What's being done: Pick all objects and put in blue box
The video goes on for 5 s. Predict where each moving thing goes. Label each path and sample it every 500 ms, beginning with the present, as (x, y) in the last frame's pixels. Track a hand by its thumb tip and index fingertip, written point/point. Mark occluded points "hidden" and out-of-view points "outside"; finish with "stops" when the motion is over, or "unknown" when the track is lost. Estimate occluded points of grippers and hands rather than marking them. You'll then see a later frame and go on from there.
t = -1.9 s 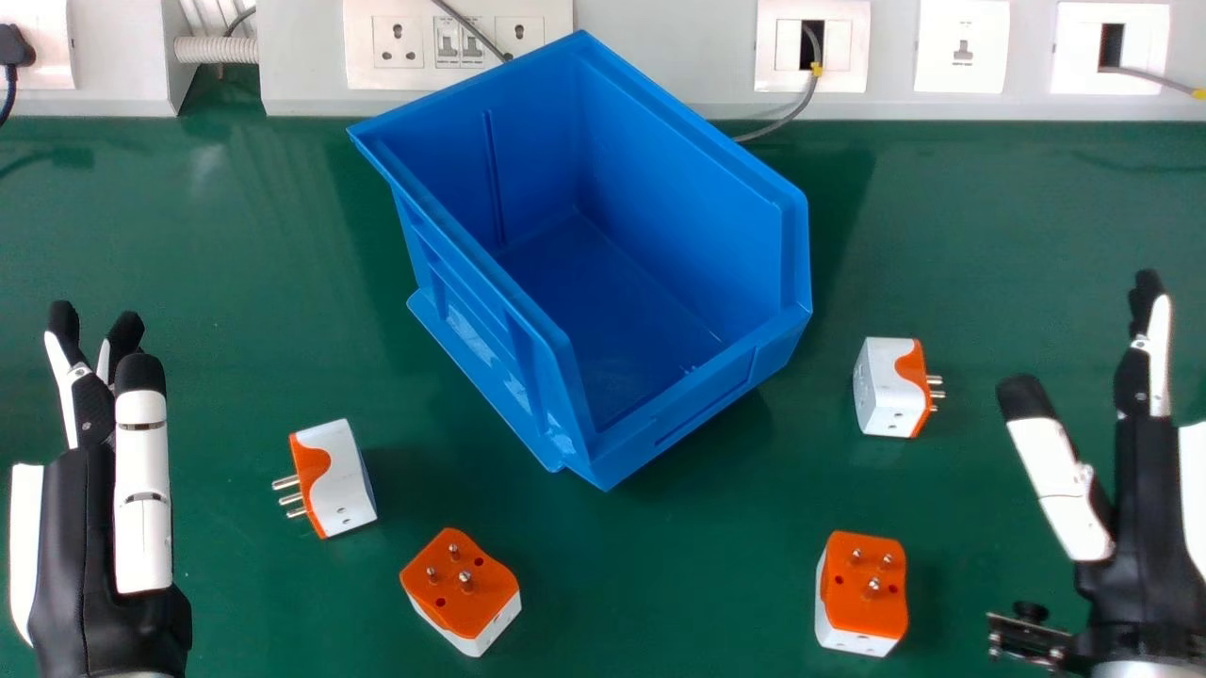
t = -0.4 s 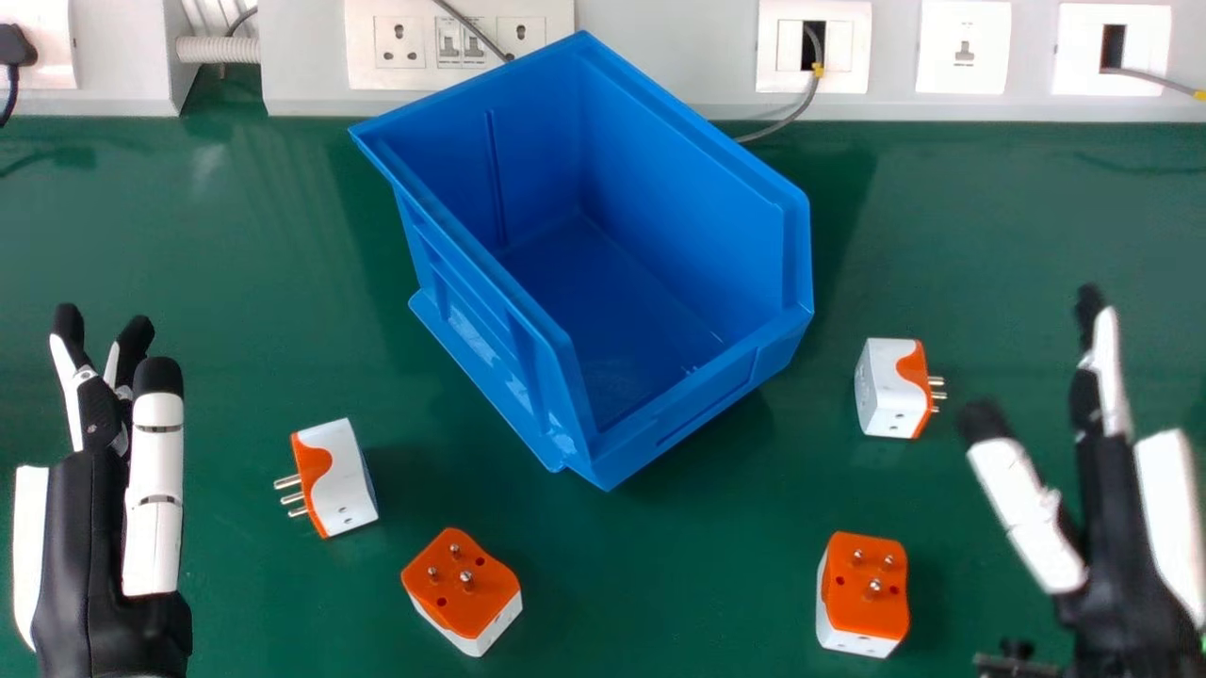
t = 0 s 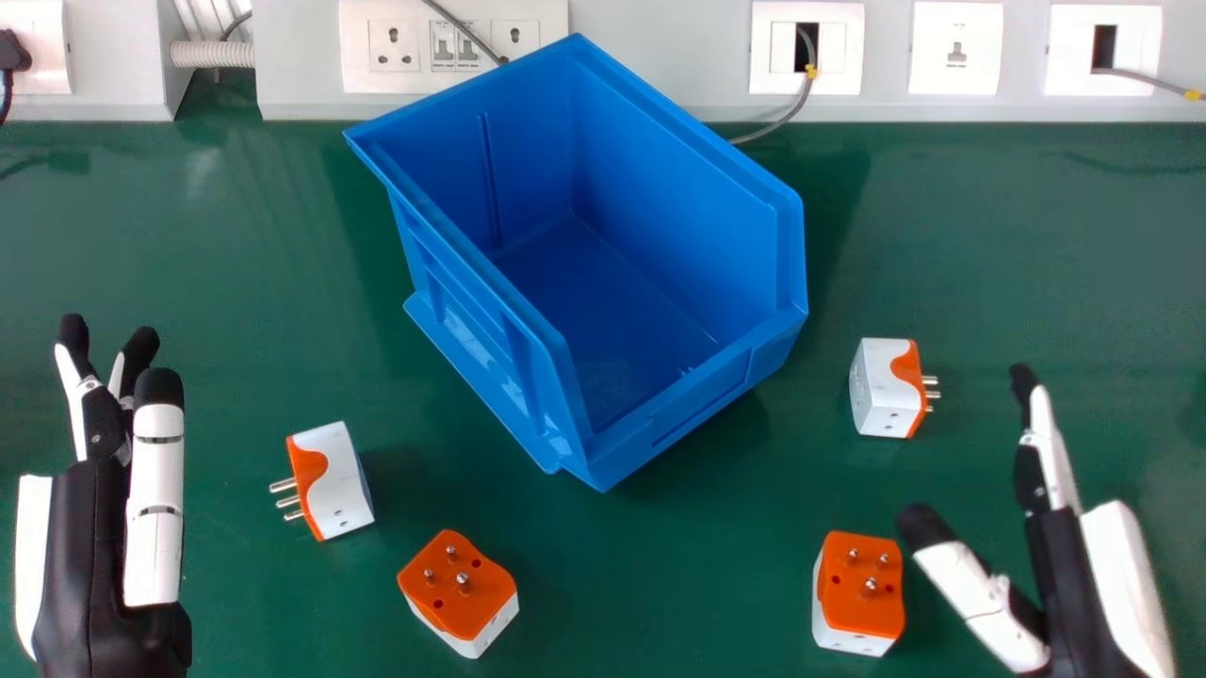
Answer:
orange and white plug adapter: (861, 593) (861, 593) (861, 593) (861, 593) (861, 593) (861, 593) (861, 593) (861, 593) (851, 589) (841, 587) (816, 510)
left robot hand: (160, 379)/(73, 324) (156, 388)/(73, 330) (153, 386)/(77, 326) (153, 377)/(75, 316) (153, 369)/(72, 306) (152, 362)/(69, 298) (149, 363)/(65, 300) (146, 363)/(60, 300) (141, 359)/(52, 295) (150, 350)/(46, 287) (160, 349)/(49, 286)
right robot hand: (914, 520)/(1019, 375) (848, 597)/(961, 407) (829, 654)/(901, 460) (839, 662)/(883, 474) (849, 671)/(866, 489) (856, 676)/(851, 499) (851, 676)/(845, 490) (845, 675)/(837, 480) (843, 663)/(837, 506) (842, 656)/(835, 525) (820, 578)/(810, 448)

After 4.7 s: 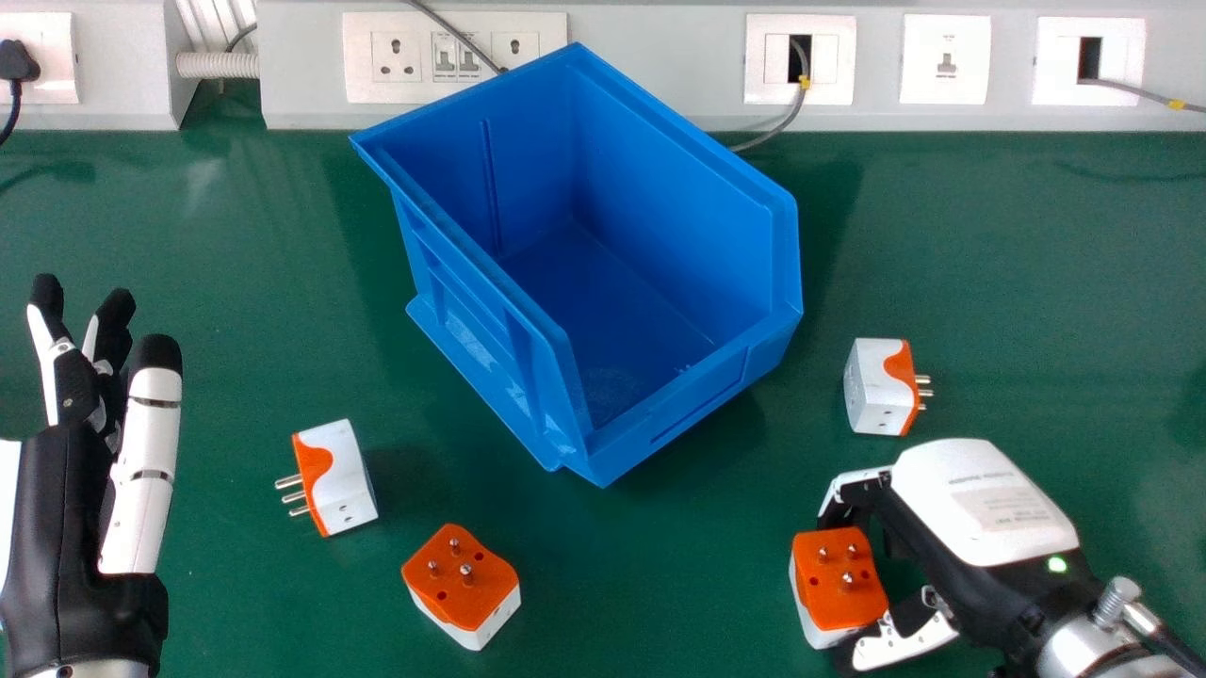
orange and white plug adapter: (839, 588) (802, 458) (765, 329) (722, 224) (666, 215) (636, 217) (592, 233) (571, 268) (592, 290) (639, 304) (658, 309)
blue plastic bin: (590, 264) (590, 264) (590, 264) (589, 260) (588, 244) stops
left robot hand: (158, 347)/(45, 284) (161, 351)/(52, 288) (164, 355)/(59, 291) (168, 358)/(65, 294) (174, 359)/(69, 295) (173, 360)/(67, 296) (179, 349)/(72, 284) (172, 351)/(65, 290) (178, 345)/(71, 283) (192, 334)/(85, 269) (206, 332)/(96, 270)
right robot hand: (840, 655)/(831, 525) (806, 527)/(795, 396) (772, 398)/(760, 266) (734, 292)/(718, 161) (690, 274)/(659, 156) (668, 272)/(630, 156) (624, 285)/(579, 157) (616, 289)/(546, 121) (649, 296)/(584, 84) (710, 305)/(667, 44) (824, 372)/(837, 101)

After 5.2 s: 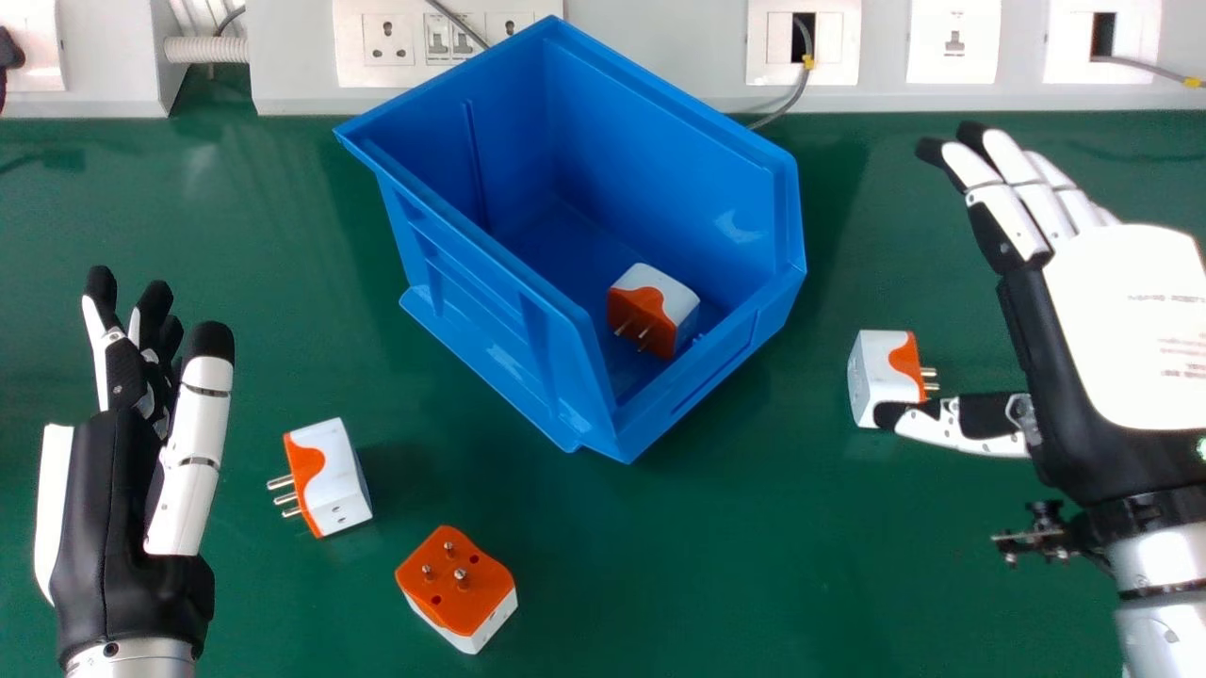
orange and white plug adapter: (893, 386) (893, 386) (893, 386) (893, 386) (893, 386) (895, 393) (897, 400) (903, 394) (897, 378) (882, 358) (766, 212)
left robot hand: (211, 333)/(100, 275) (206, 331)/(97, 272) (194, 333)/(87, 273) (179, 339)/(73, 277) (171, 350)/(60, 288) (168, 344)/(54, 283) (165, 338)/(48, 278) (165, 336)/(43, 274) (168, 336)/(50, 274) (171, 337)/(64, 277) (181, 337)/(73, 275)
right robot hand: (884, 414)/(927, 149) (901, 471)/(919, 242) (907, 494)/(907, 286) (907, 493)/(892, 297) (912, 484)/(876, 305) (913, 474)/(883, 323) (914, 464)/(890, 341) (920, 455)/(899, 338) (911, 444)/(893, 319) (891, 431)/(876, 292) (780, 290)/(760, 140)

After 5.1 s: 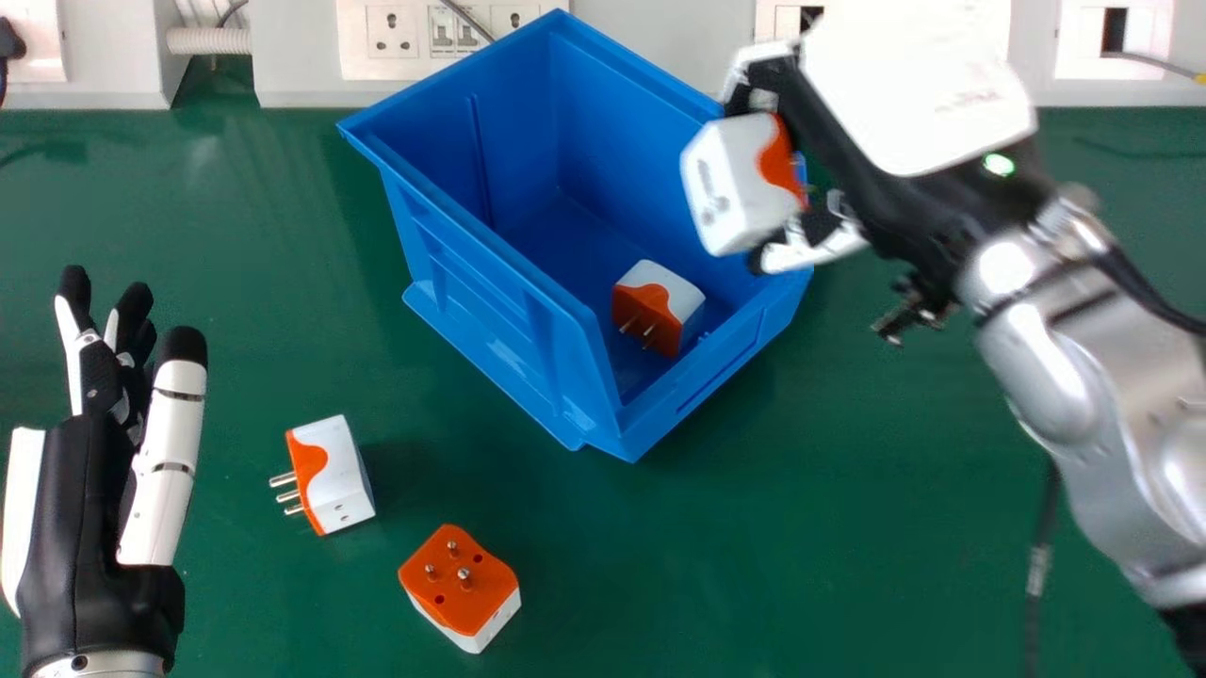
orange and white plug adapter: (742, 183) (605, 153) (582, 220) (597, 267) (594, 245) (552, 237) stops
left robot hand: (183, 337)/(75, 275) (183, 350)/(70, 286) (166, 362)/(55, 301) (171, 371)/(55, 313) (181, 354)/(55, 294) (188, 345)/(62, 286) (199, 339)/(73, 278) (210, 334)/(84, 270) (217, 332)/(92, 266) (212, 342)/(88, 275) (205, 345)/(82, 279)
right robot hand: (757, 262)/(737, 109) (627, 228)/(594, 83) (609, 283)/(563, 158) (627, 328)/(577, 211) (627, 303)/(575, 186) (597, 283)/(533, 105) (648, 363)/(611, 167) (698, 444)/(688, 229) (736, 542)/(722, 312) (703, 676)/(581, 460) (594, 676)/(431, 528)

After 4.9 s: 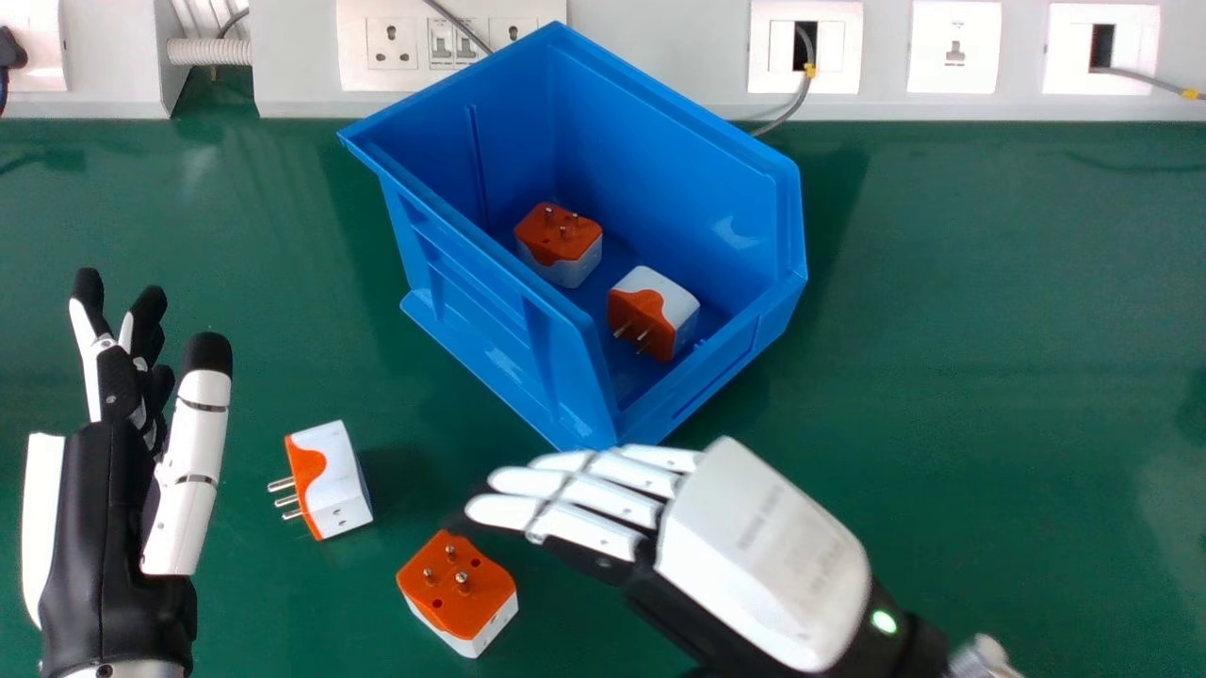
orange and white plug adapter: (460, 589) (460, 589) (460, 589) (460, 589) (464, 592) (471, 596) (470, 588) (471, 576) (484, 578) (553, 544) (696, 444)
left robot hand: (209, 345)/(87, 277) (188, 348)/(62, 288) (183, 347)/(56, 288) (178, 347)/(51, 289) (173, 347)/(51, 291) (168, 346)/(48, 290) (165, 339)/(43, 283) (163, 330)/(39, 271) (165, 331)/(45, 272) stops
right robot hand: (612, 676)/(454, 524) (518, 676)/(337, 548) (507, 674)/(358, 552) (502, 670)/(379, 557) (521, 669)/(399, 559) (531, 658)/(402, 551) (528, 634)/(408, 537) (529, 617)/(435, 521) (538, 623)/(450, 521) (596, 598)/(526, 481) (724, 507)/(681, 379)

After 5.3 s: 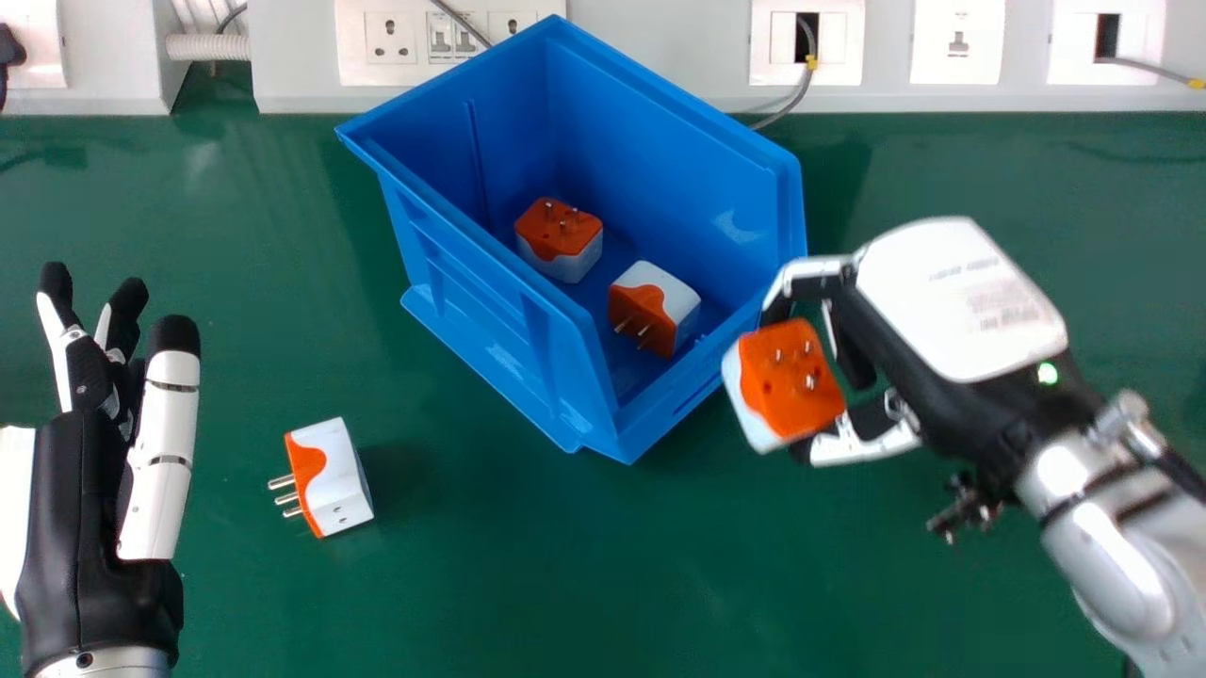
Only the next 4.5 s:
orange and white plug adapter: (782, 384) (691, 282) (625, 223) (606, 224) (546, 229) (480, 237) stops
left robot hand: (175, 326)/(55, 271) (177, 317)/(59, 260) (165, 325)/(55, 268) (150, 331)/(40, 275) (150, 326)/(41, 271) (154, 321)/(50, 266) (159, 323)/(53, 267) stops
right robot hand: (801, 452)/(774, 318) (714, 343)/(686, 218) (649, 281)/(621, 162) (627, 283)/(608, 162) (602, 283)/(585, 125) (629, 285)/(612, 71) (667, 338)/(651, 130) (639, 469)/(577, 281) (611, 600)/(504, 431) (594, 676)/(460, 522)

